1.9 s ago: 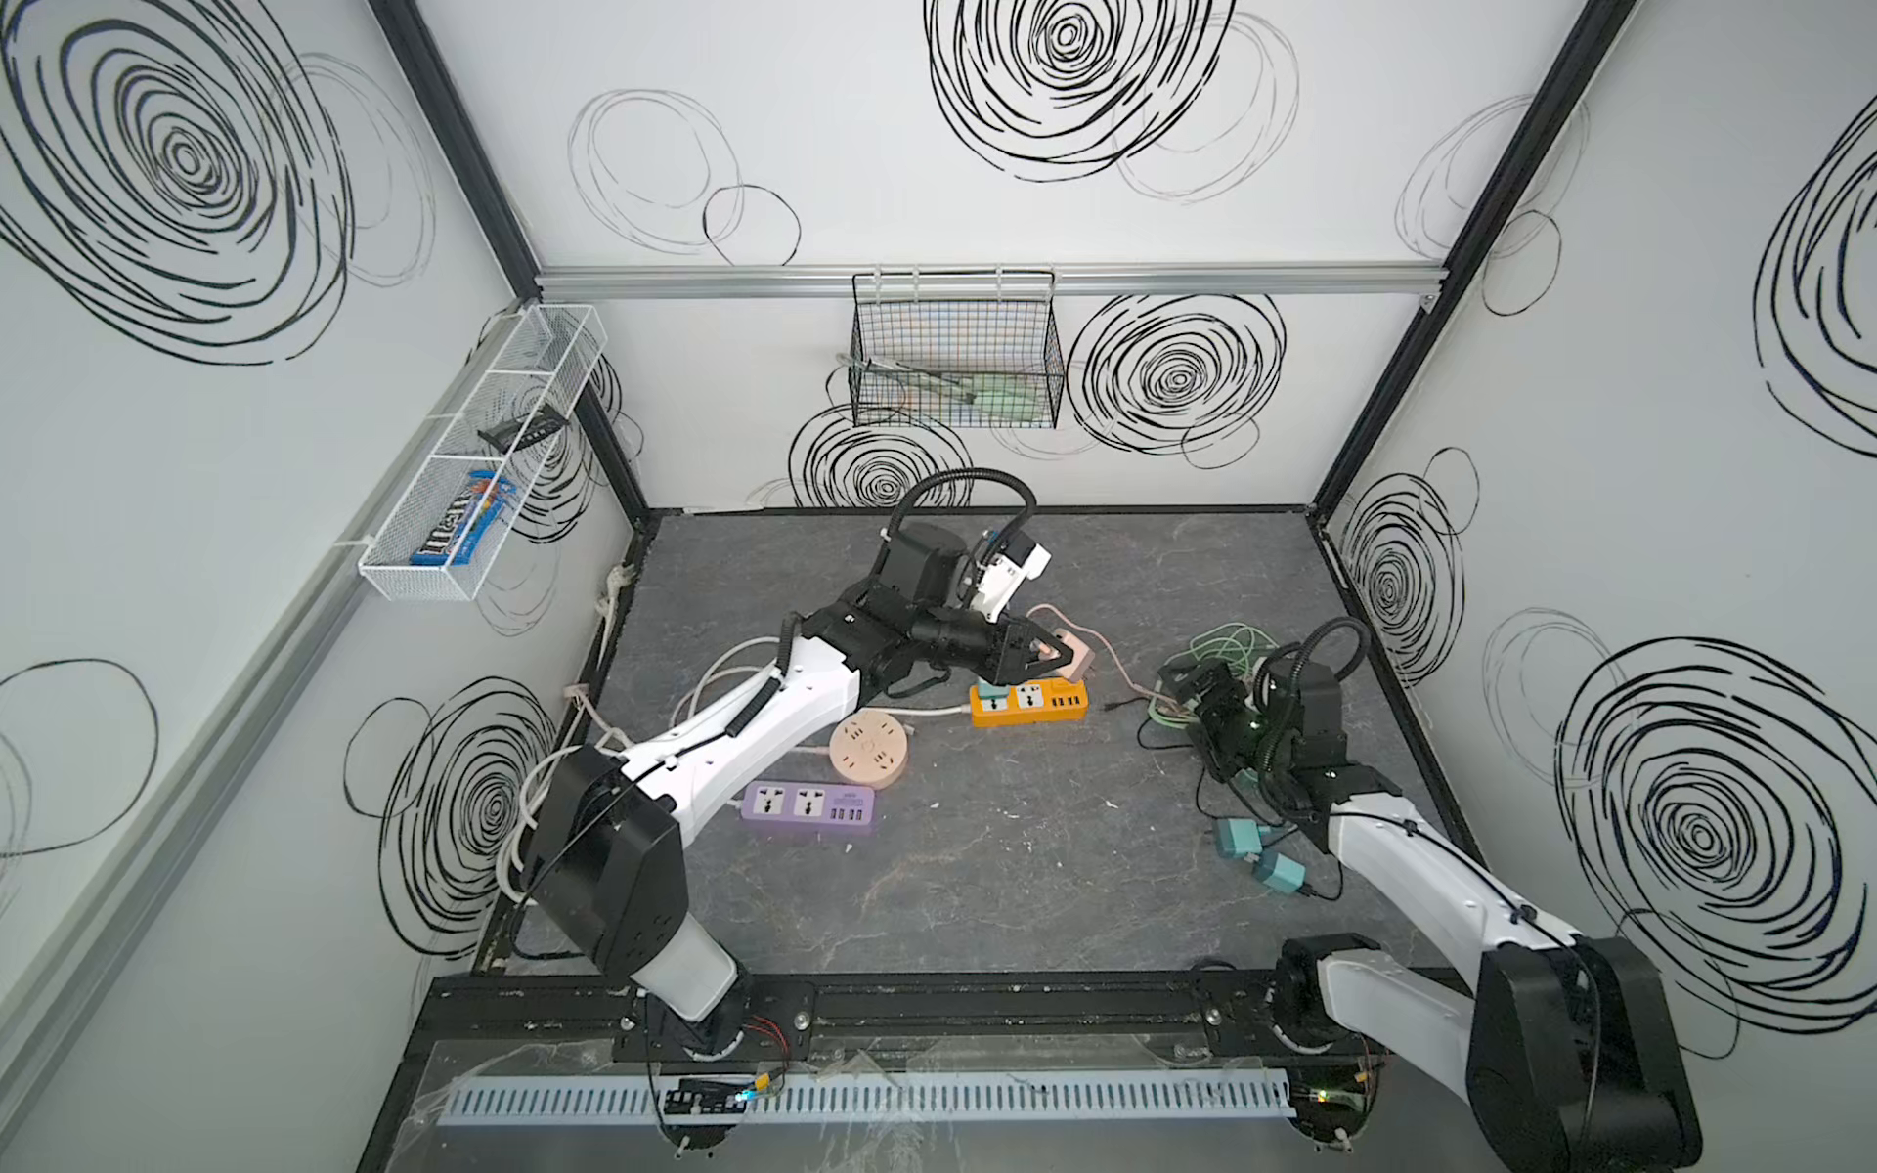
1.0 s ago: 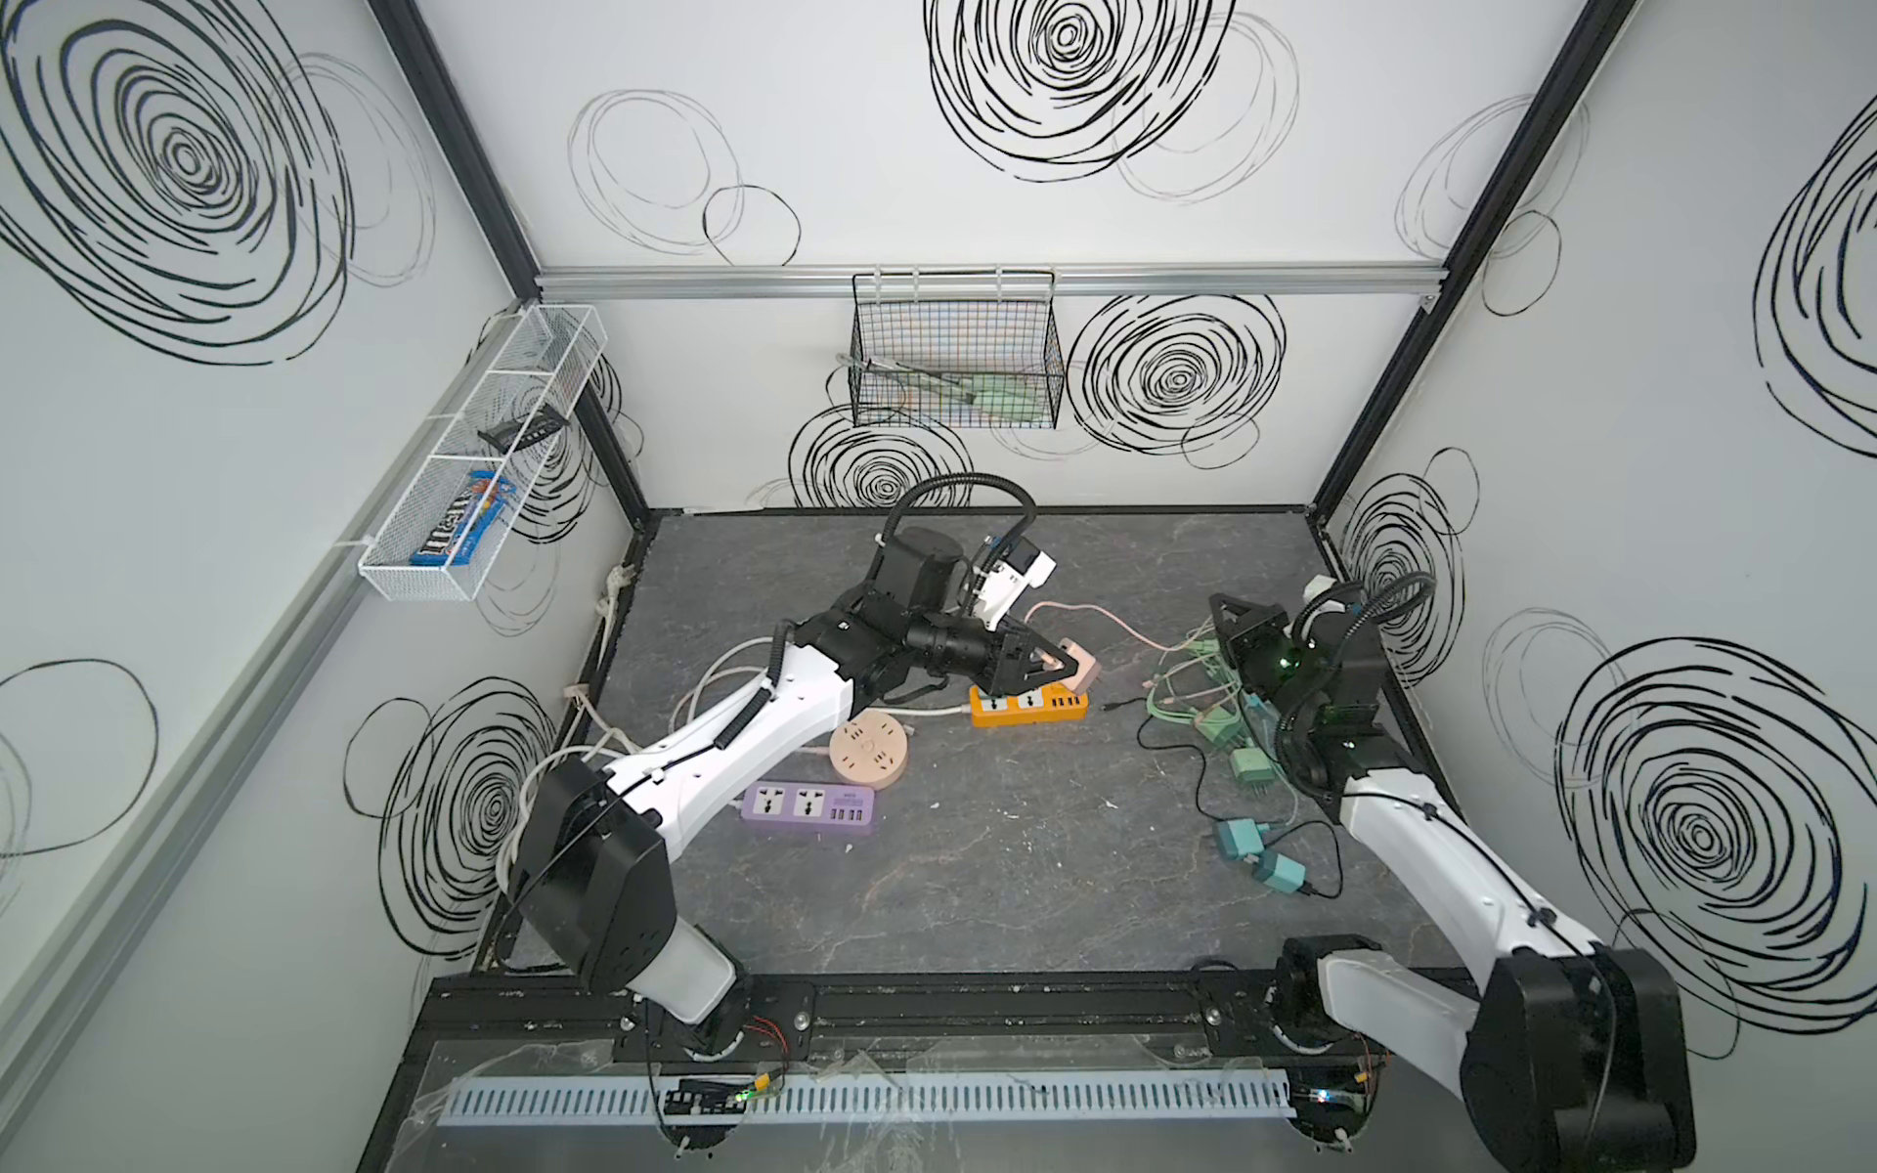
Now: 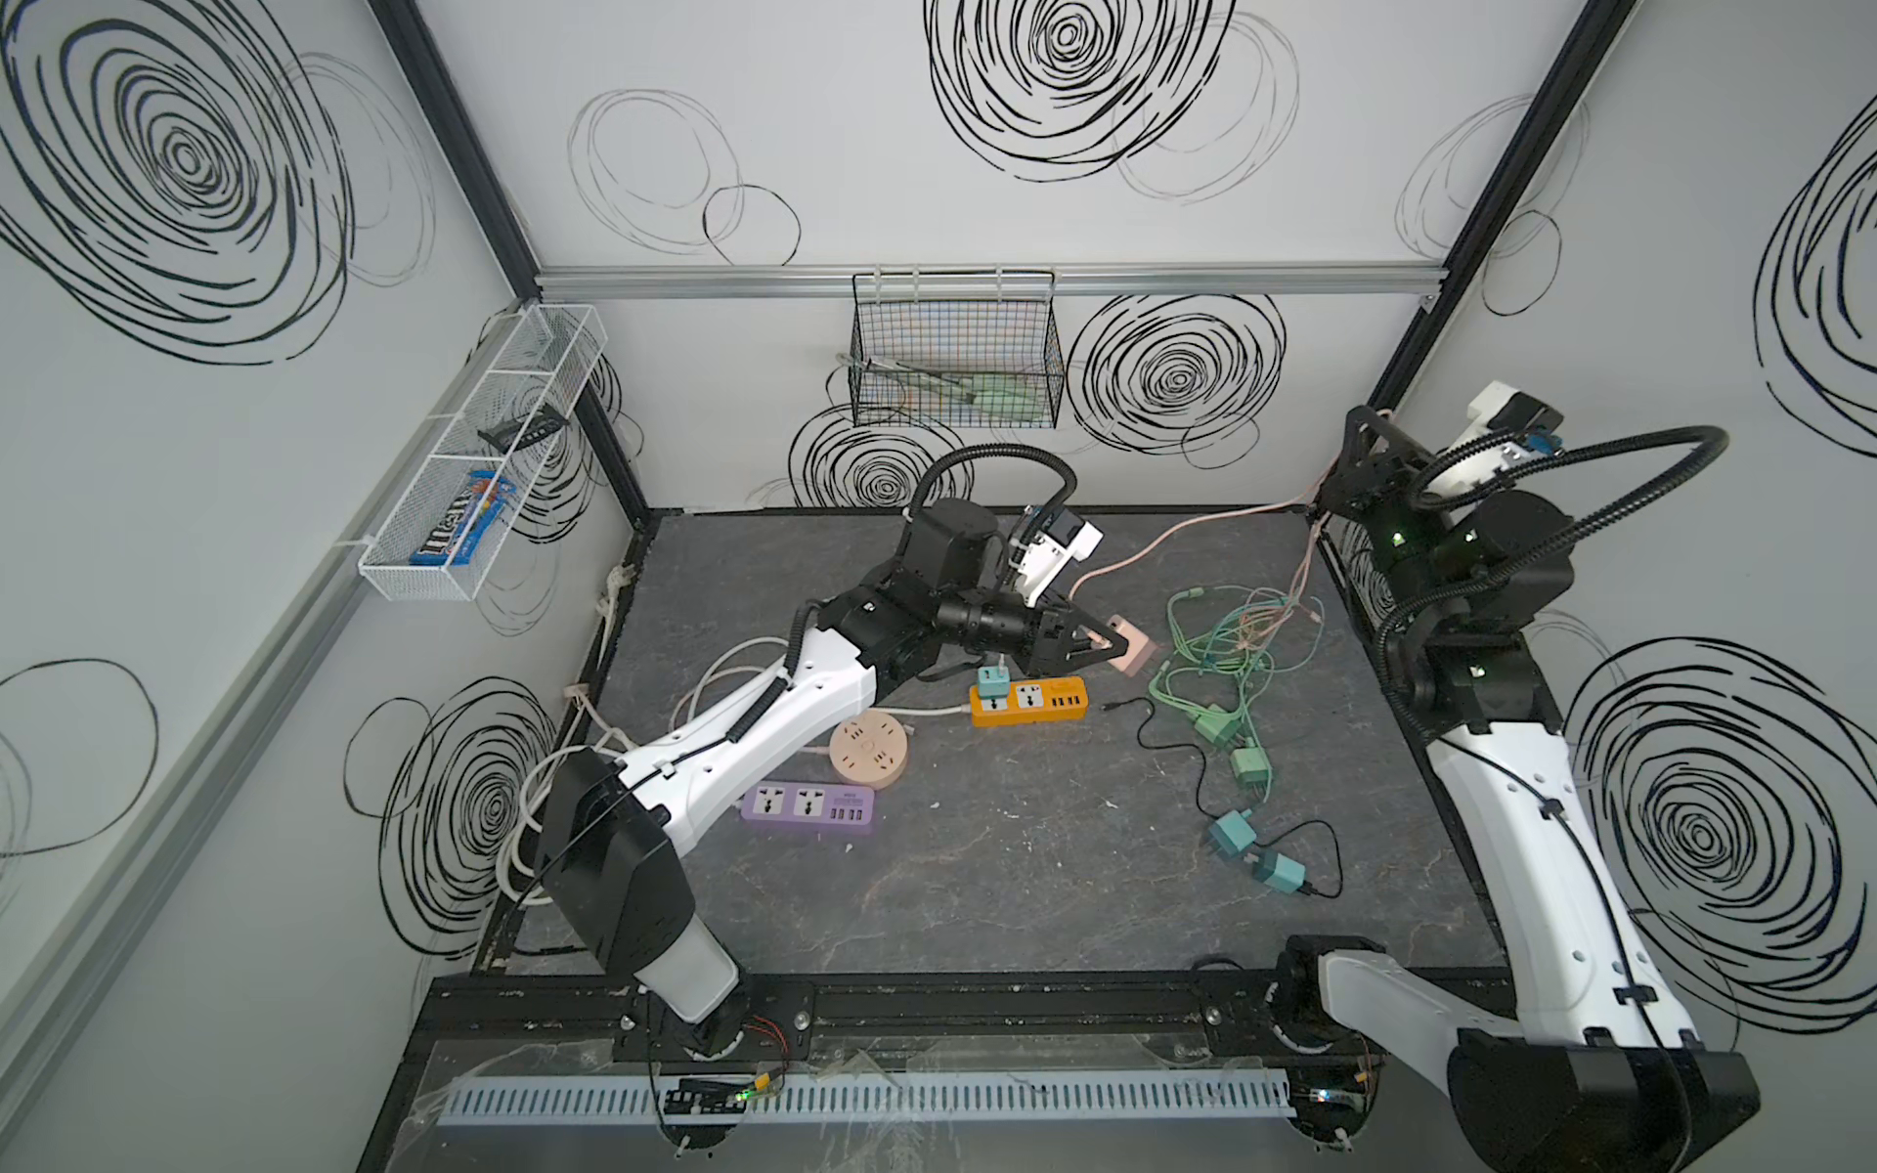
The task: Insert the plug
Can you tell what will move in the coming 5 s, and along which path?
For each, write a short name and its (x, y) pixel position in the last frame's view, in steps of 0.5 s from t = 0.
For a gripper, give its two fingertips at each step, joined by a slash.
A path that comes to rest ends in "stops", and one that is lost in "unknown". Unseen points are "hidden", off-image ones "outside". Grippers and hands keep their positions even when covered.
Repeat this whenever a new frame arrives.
pink plug with cable: (1129, 645) (1134, 637) (1104, 629) (1026, 595) (1015, 589) (1015, 591) (1013, 594) (1012, 597) (1012, 600) (993, 589) (1035, 619)
teal plug with teal cable: (1232, 833) (1224, 794) (1225, 789) (1226, 789) (1226, 789) (1226, 789) (1226, 789) (1226, 789) (1226, 789) (1224, 791) (1230, 766)
green plug with cable: (1214, 721) (1209, 721) (1208, 721) (1208, 721) (1208, 721) (1208, 721) (1208, 721) (1208, 721) (1208, 721) (1208, 721) (1262, 728)
left gripper: (1126, 639)/(1115, 657) (1134, 632)/(1122, 649) (1102, 623)/(1093, 640) (1023, 586)/(1014, 606) (1014, 583)/(1005, 601) (1015, 584)/(1006, 603) (1013, 586)/(1004, 606) (1012, 591)/(1002, 608) (1012, 595)/(1000, 612) (993, 584)/(984, 601) (1035, 613)/(1024, 633)
right gripper: (1332, 484)/(1352, 425) (1321, 489)/(1336, 425) (1264, 566)/(1268, 529) (1296, 631)/(1291, 599) (1298, 707)/(1290, 671) (1277, 737)/(1273, 701) (1267, 723)/(1265, 688) (1263, 710)/(1261, 675) (1247, 710)/(1246, 677) (1293, 705)/(1293, 682) (1390, 608)/(1397, 592)

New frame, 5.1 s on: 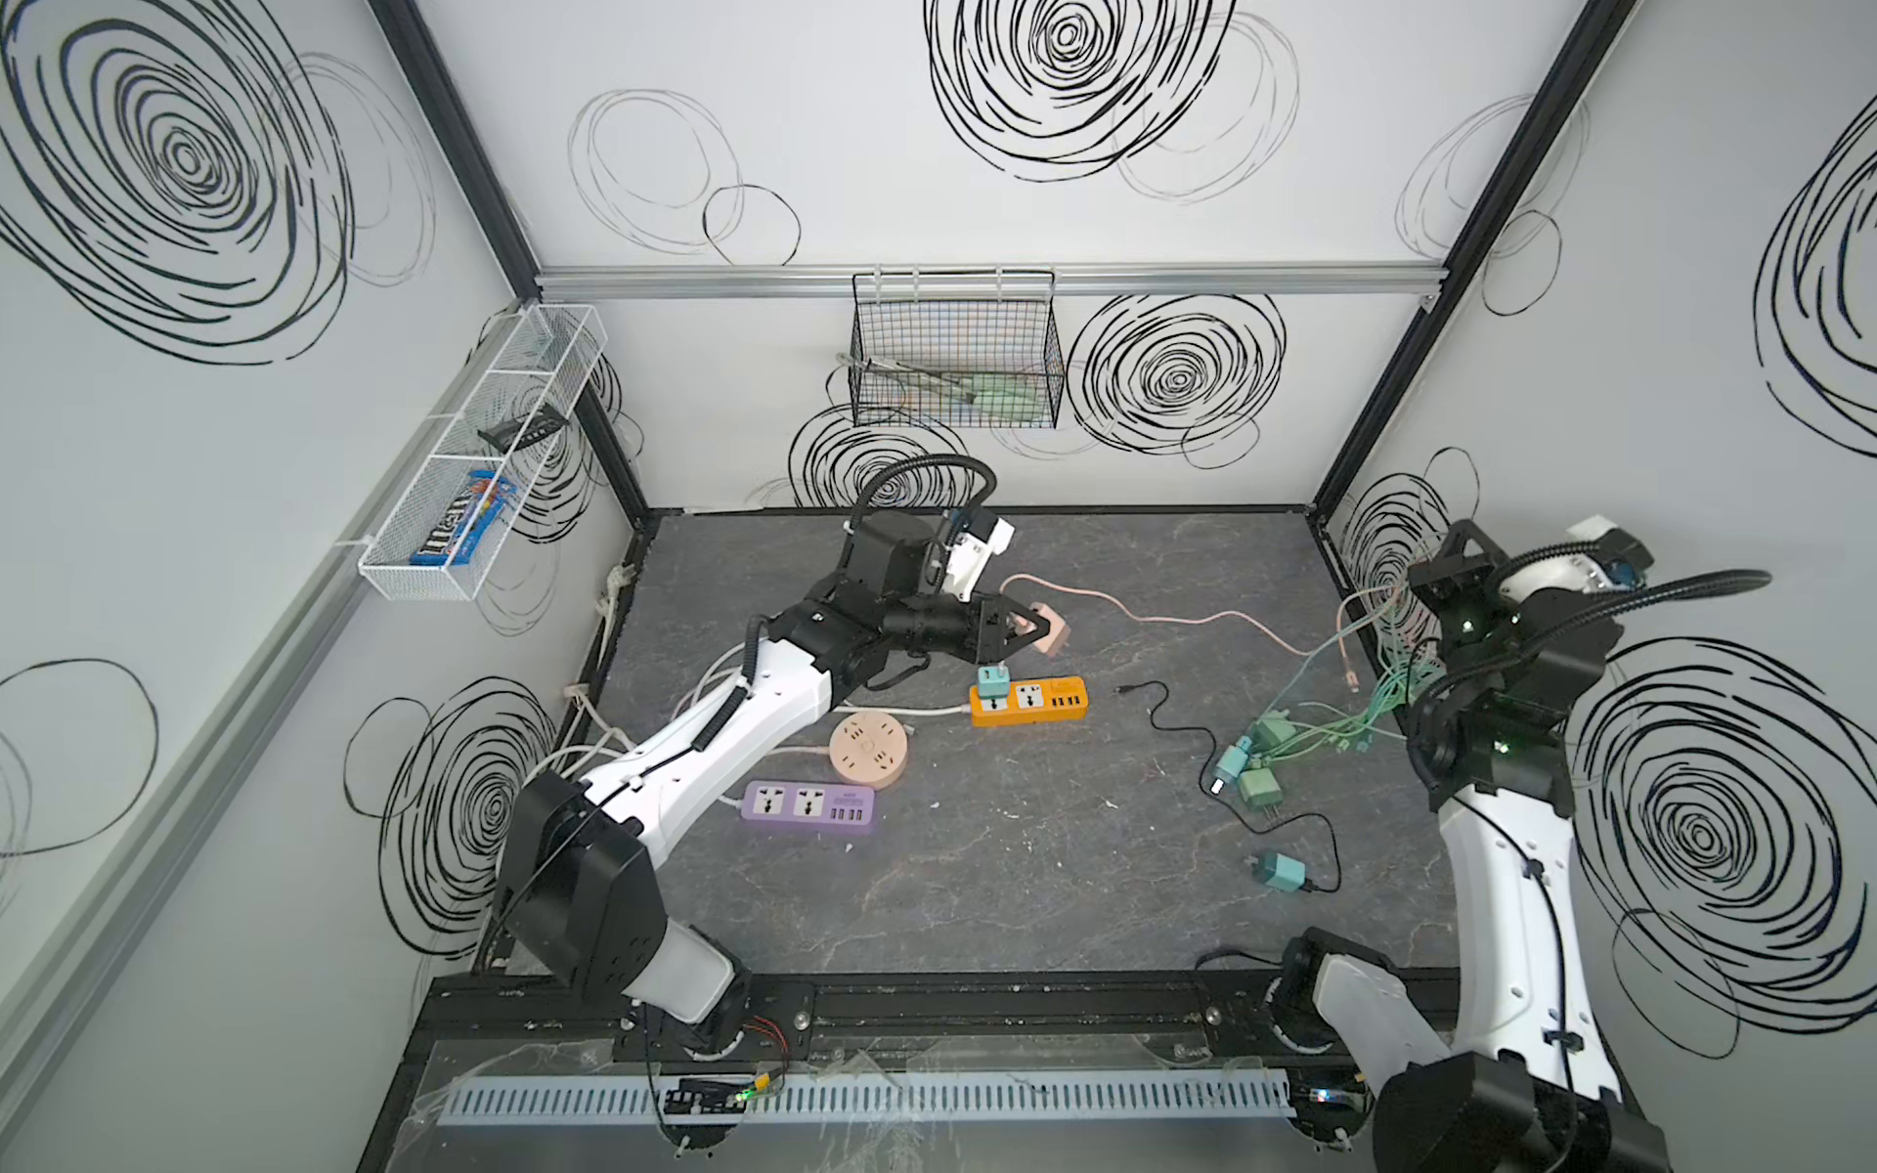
pink plug with cable: (1047, 628) (1042, 636) (1035, 645) (989, 634) (942, 624) (959, 628) (959, 612) (935, 536) (943, 524) stops
teal plug with teal cable: (1232, 760) (1232, 747) (1214, 745) (1228, 732) (1241, 718) (1213, 712) (1195, 724) (1188, 718) (1183, 719) stops
left gripper: (1047, 622)/(1035, 642) (1045, 630)/(1031, 650) (1038, 639)/(1024, 657) (993, 629)/(980, 648) (948, 618)/(936, 638) (965, 622)/(953, 643) (965, 605)/(954, 628) (941, 531)/(931, 555) (949, 521)/(937, 544) stops
right gripper: (1411, 584)/(1419, 569) (1366, 551)/(1379, 533) (1326, 554)/(1340, 537) (1370, 565)/(1383, 549) (1414, 576)/(1426, 561) (1449, 570)/(1460, 553) (1377, 621)/(1389, 606) (1333, 645)/(1346, 628) (1226, 677)/(1237, 656) (1117, 689)/(1117, 669) (1124, 703)/(1137, 688)

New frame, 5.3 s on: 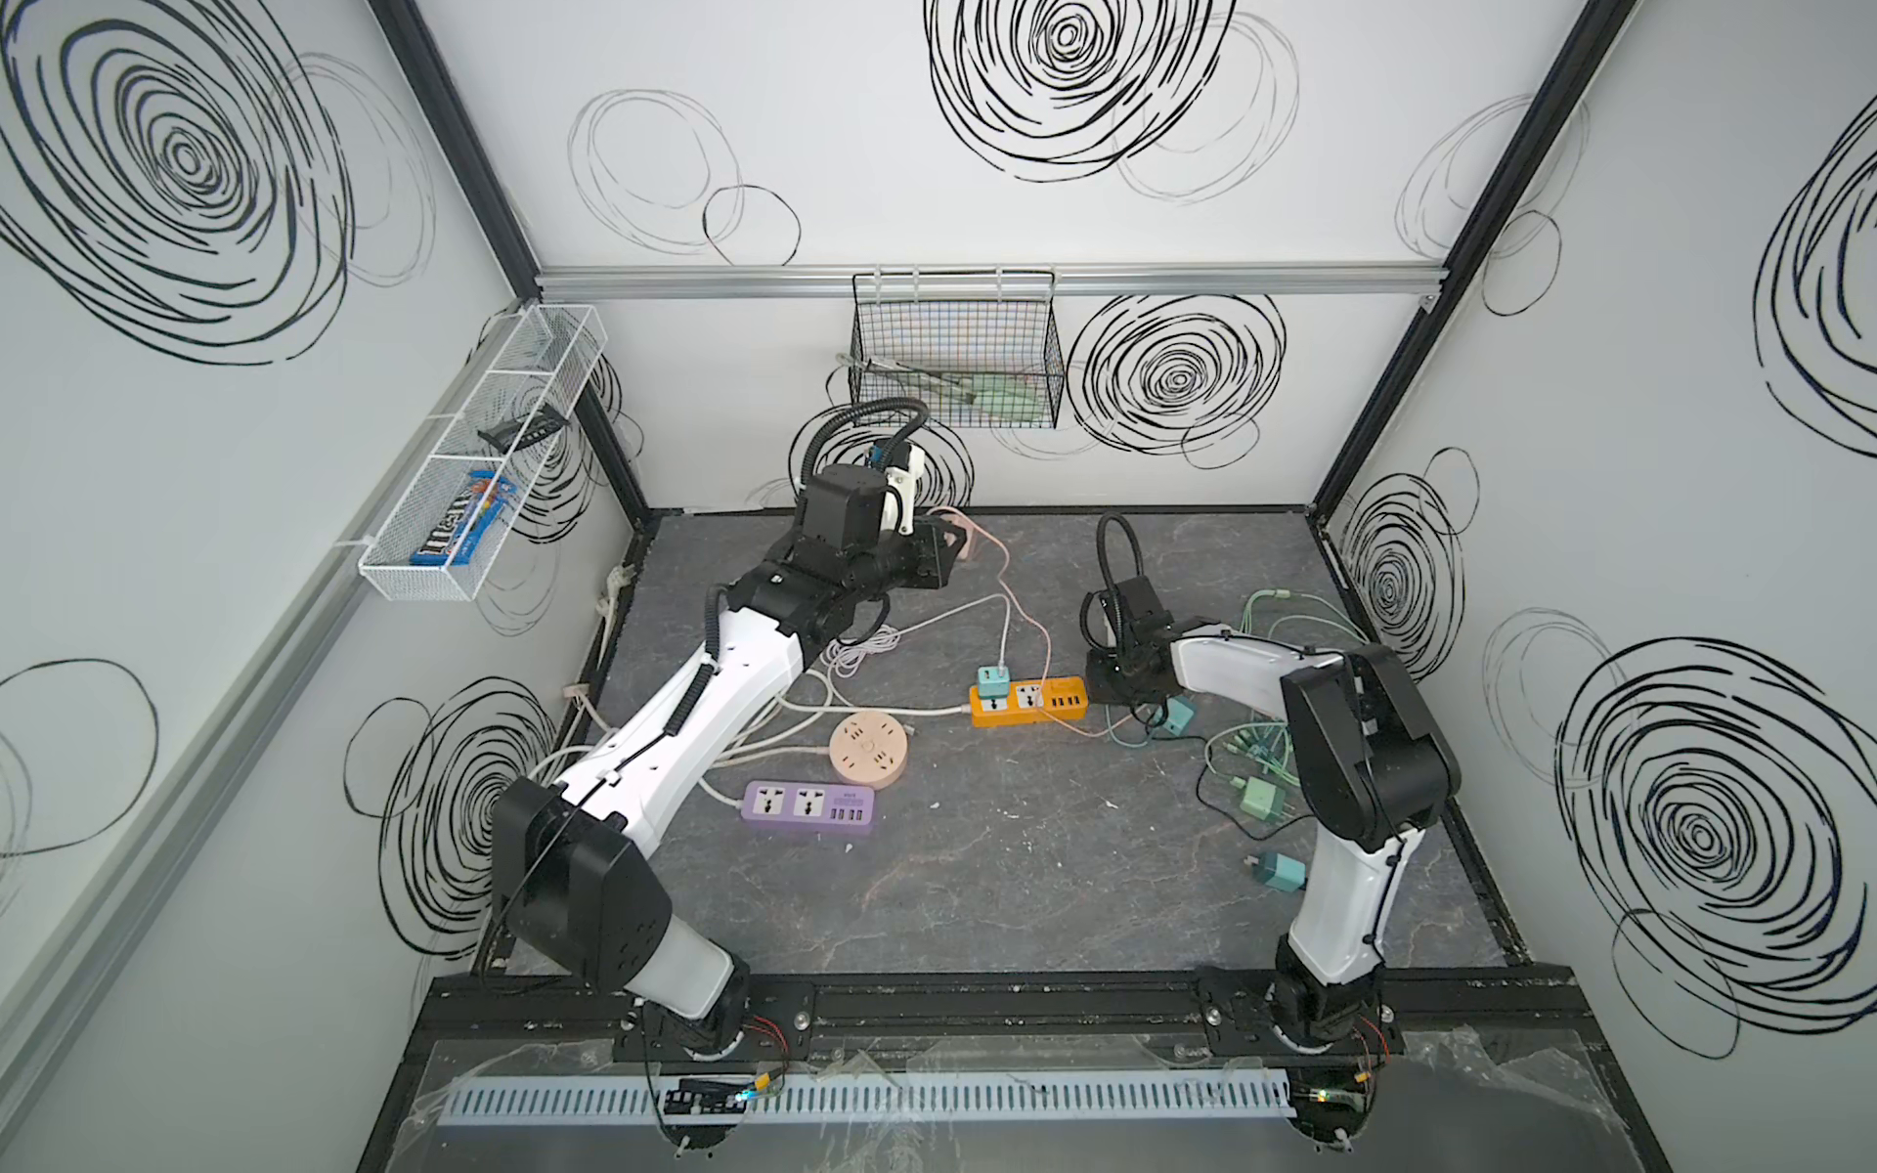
pink plug with cable: (953, 537) (903, 516) (1004, 529) (1062, 550) (1066, 554) (1045, 541) (1027, 560) (1023, 571) (1037, 614) (1038, 654) (1032, 669)
teal plug with teal cable: (1170, 716) (1229, 648) (1300, 682) (1329, 695) (1329, 695) (1329, 695) hidden (1308, 689) hidden hidden (1308, 689)
left gripper: (959, 531)/(947, 554) (909, 510)/(900, 537) (1014, 529)/(997, 545) (1072, 551)/(1051, 565) (1076, 554)/(1056, 569) (1057, 543)/(1036, 555) (1036, 559)/(1018, 575) (1032, 571)/(1014, 585) (1049, 617)/(1026, 629) (1053, 655)/(1025, 664) (1044, 669)/(1015, 674)
right gripper: (1132, 713)/(1155, 704) (1290, 604)/(1302, 589) (1316, 617)/(1327, 600) (1227, 664)/(1223, 632) (1132, 707)/(1118, 665) (1145, 720)/(1148, 691) (1146, 630)/(1148, 603) (1156, 535)/(1158, 507) (1154, 487)/(1157, 456) (1175, 526)/(1173, 493) (1208, 601)/(1200, 560)

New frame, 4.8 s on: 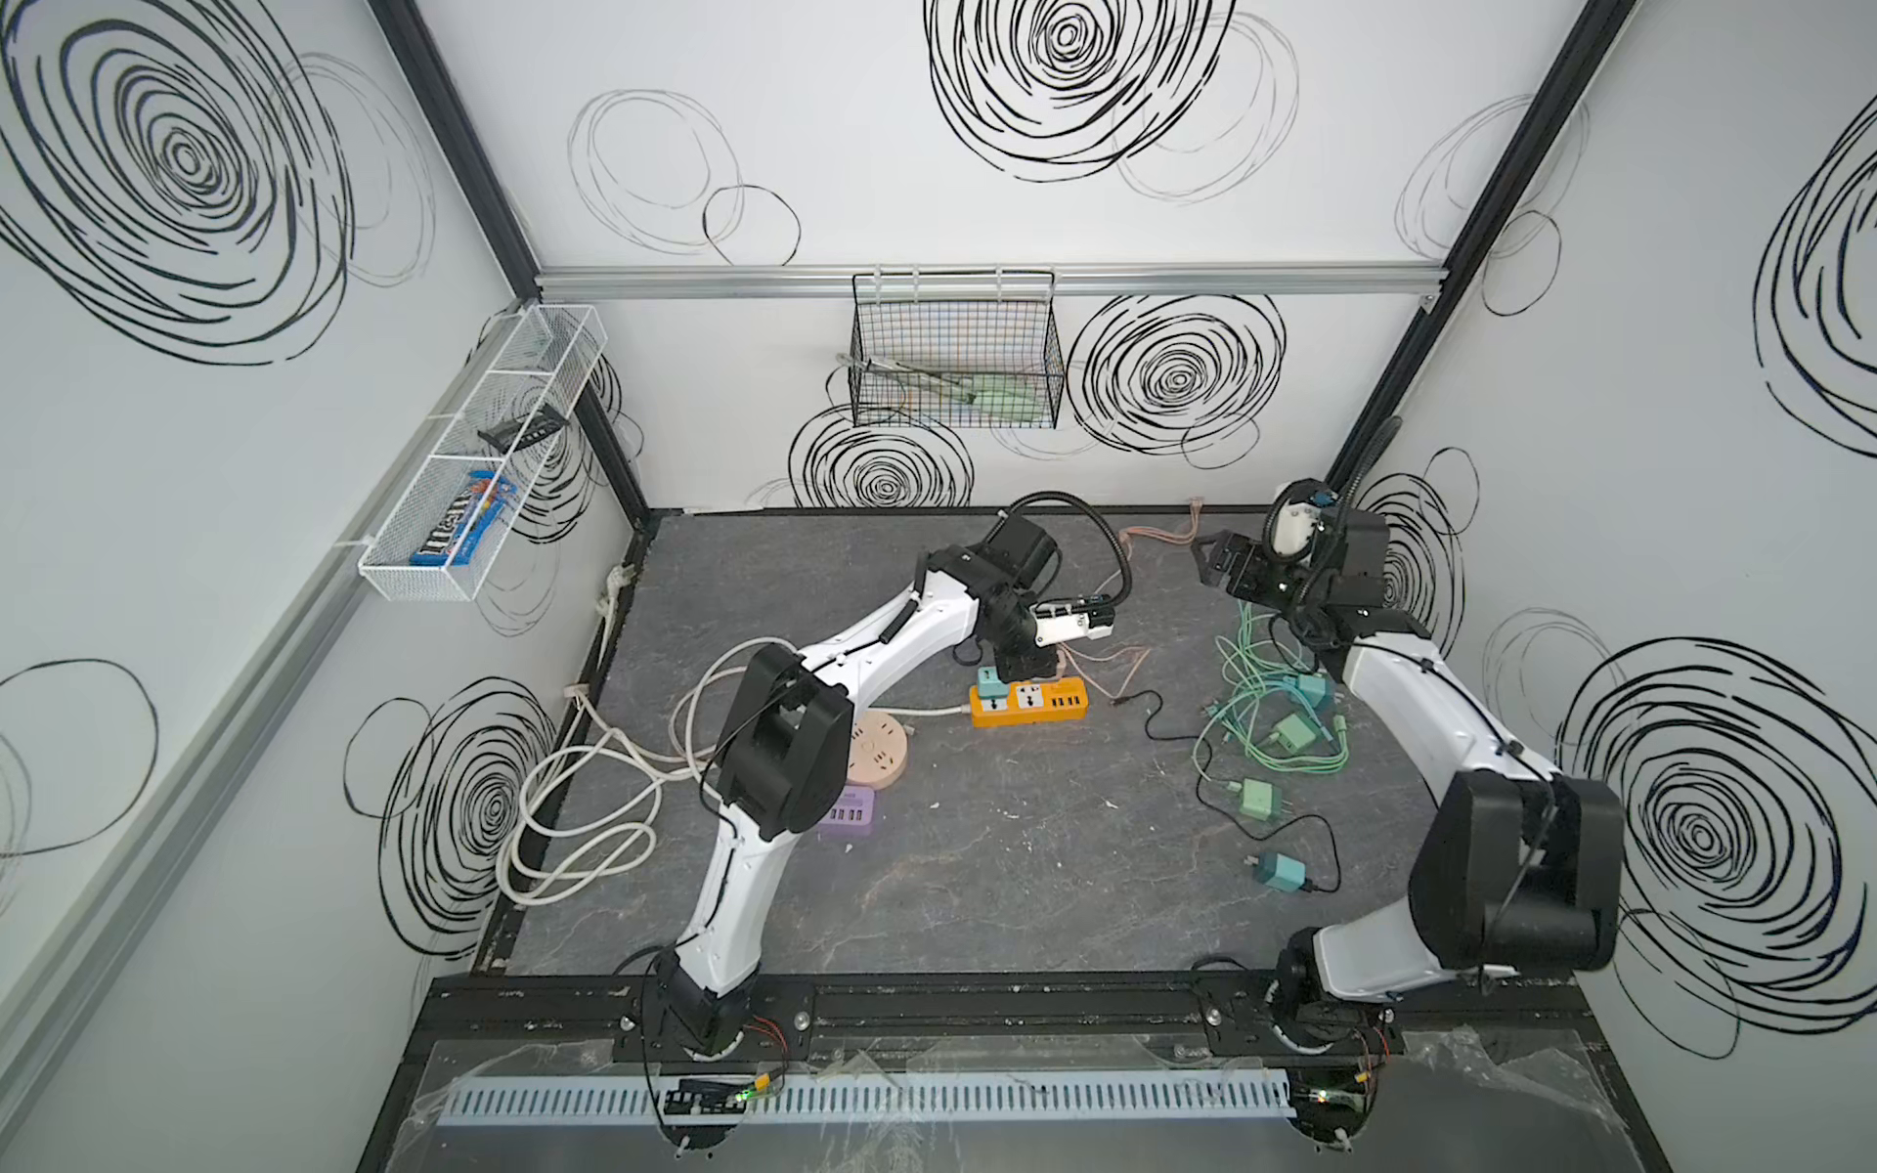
pink plug with cable: (1032, 666) hidden hidden hidden hidden (1027, 672) (1027, 672) (1027, 672) (1027, 672) (1023, 662) (1005, 613)
orange power strip: (1029, 704) (1029, 704) (1028, 700) (1025, 701) (1024, 702) (1024, 701) (1024, 701) (1024, 701) (1024, 701) (1023, 691) (1007, 641)
teal plug with white cable: (994, 680) (994, 680) (991, 679) (988, 679) (988, 679) (988, 677) (988, 677) (988, 677) (988, 677) (985, 668) (969, 623)
left gripper: (1047, 666)/(1018, 672) (1042, 672)/(1015, 676) (1038, 671)/(1011, 674) (1035, 672)/(1009, 675) (1034, 676)/(1003, 683) (1037, 673)/(998, 687) (1027, 657)/(991, 687) (993, 679)/(974, 723) (985, 711)/(990, 740) (984, 699)/(999, 720) (977, 646)/(991, 667)
right gripper: (1202, 578)/(1197, 543) (1210, 608)/(1200, 565) (1210, 616)/(1198, 572) (1208, 620)/(1195, 576) (1207, 623)/(1192, 579) (1198, 635)/(1183, 591) (1157, 679)/(1139, 635) (1109, 752)/(1085, 707) (1093, 779)/(1070, 738) (1075, 756)/(1057, 716) (1051, 711)/(1035, 675)

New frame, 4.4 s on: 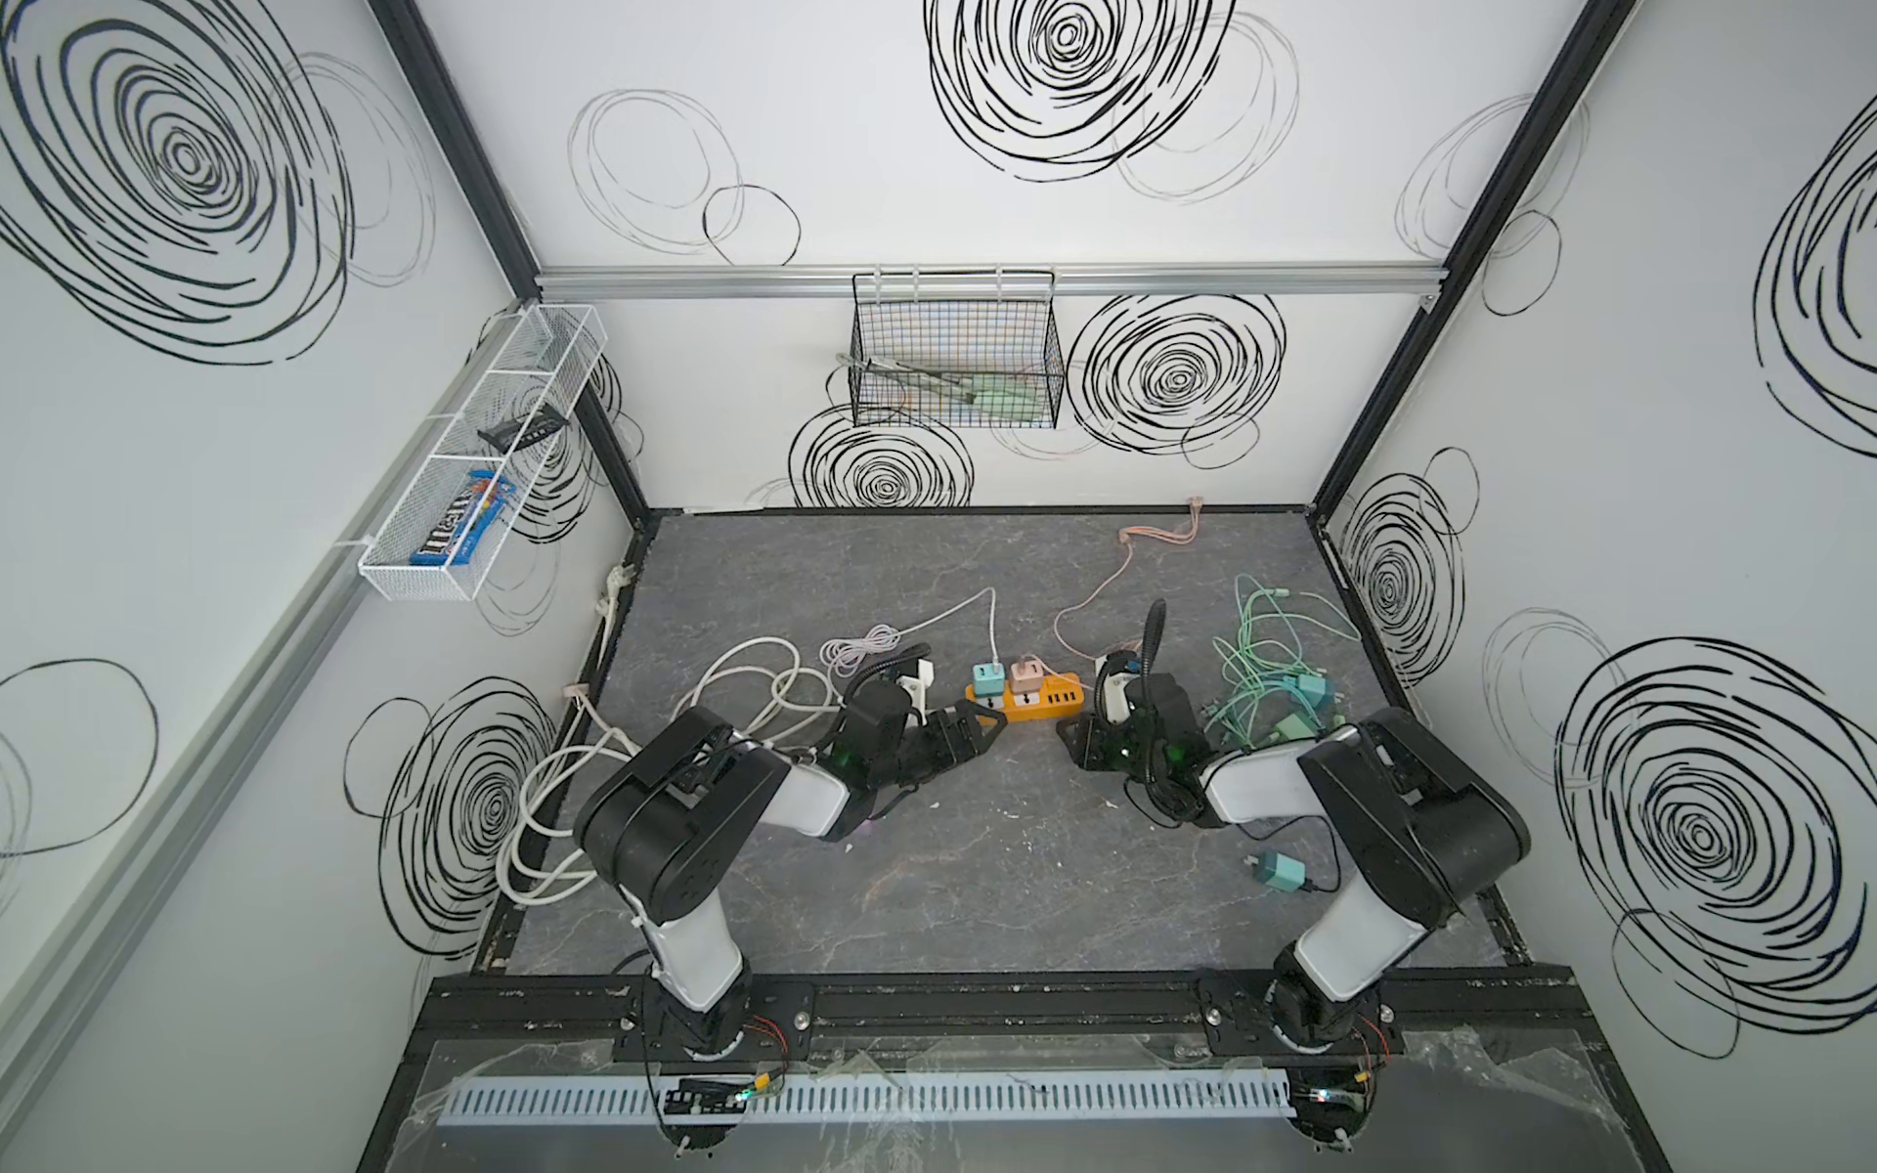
pink plug with cable: (1027, 672) (1009, 623) (991, 575) stops
orange power strip: (1027, 701) (1010, 651) (994, 601) stops
round pink power socket: hidden hidden (868, 748) (868, 748) (868, 748) (870, 749) (909, 759) (971, 767) (997, 766) stops
teal plug with white cable: (988, 677) (972, 632) (956, 586) stops
left gripper: (985, 710)/(1000, 730) (978, 657)/(993, 677) (971, 604)/(985, 625) (970, 622)/(977, 653) (918, 677)/(923, 710) (884, 704)/(893, 735) (924, 705)/(935, 739) (1002, 695)/(1012, 732) (1028, 699)/(1034, 741) (994, 730)/(995, 779) (1011, 720)/(1014, 767)
right gripper: (1079, 765)/(1062, 724) (1056, 720)/(1040, 683) (1032, 674)/(1018, 642) (1042, 706)/(1027, 669) (1089, 737)/(1078, 692) (1132, 747)/(1124, 697) (1147, 751)/(1141, 701) (1148, 752)/(1142, 702) stops

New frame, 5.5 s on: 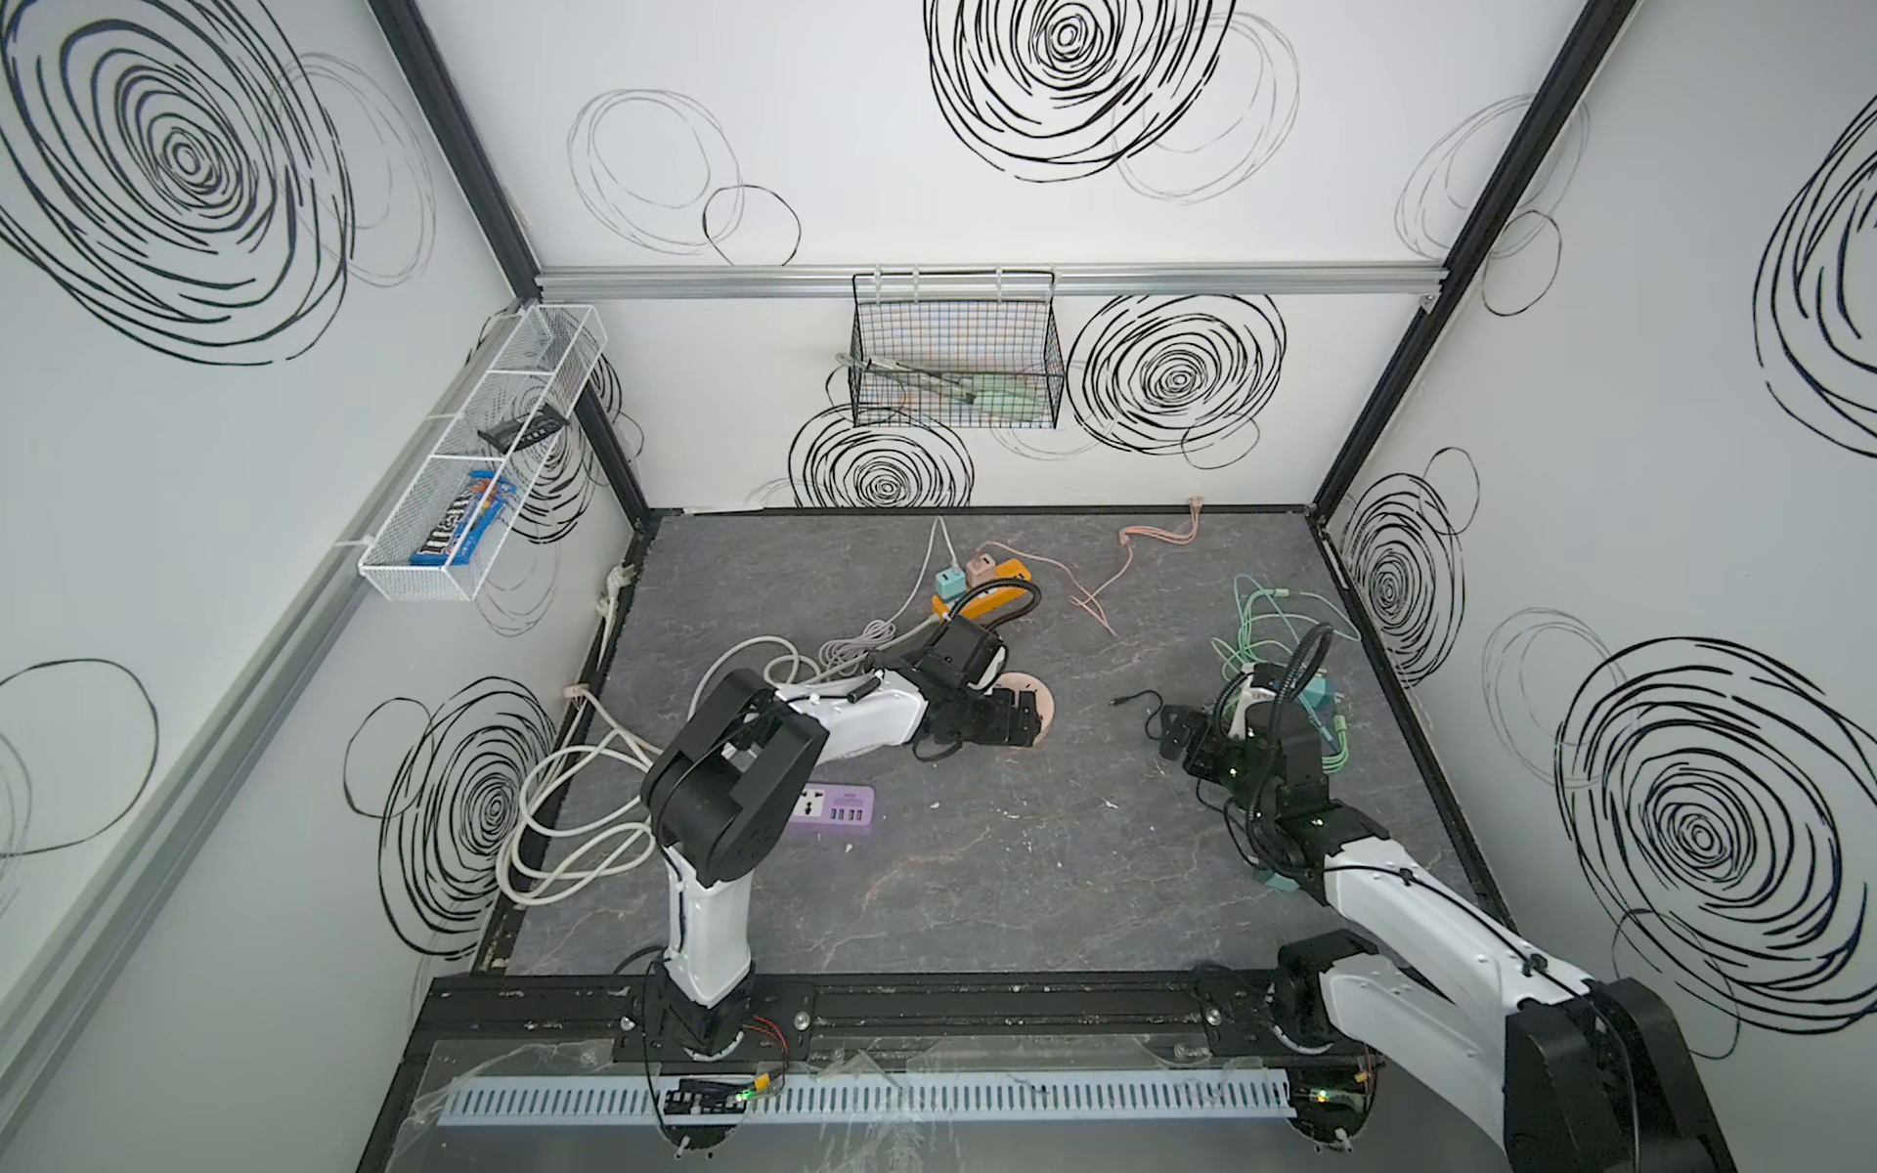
green plug with cable: hidden hidden (1255, 804) (1225, 793) (1151, 766) (1046, 763) (1026, 775) (1022, 782) (1025, 780) (1043, 758) (1055, 743)
left gripper: (1032, 695)/(1032, 742) (1018, 688)/(1016, 738) (1003, 682)/(1000, 734) (988, 677)/(989, 732) (973, 675)/(976, 730) (959, 672)/(965, 727) (954, 674)/(960, 730) (958, 682)/(962, 738) (971, 692)/(974, 744) (1007, 704)/(1010, 743) (1035, 717)/(1037, 745)
right gripper: (1164, 760)/(1164, 716) (1160, 757)/(1158, 718) (1156, 754)/(1151, 721) (1159, 765)/(1156, 734) (1146, 778)/(1135, 744) (1049, 781)/(1034, 754) (1032, 796)/(1015, 767) (1025, 802)/(1021, 775) (1025, 800)/(1035, 775) (1043, 777)/(1057, 756) (1054, 760)/(1072, 743)

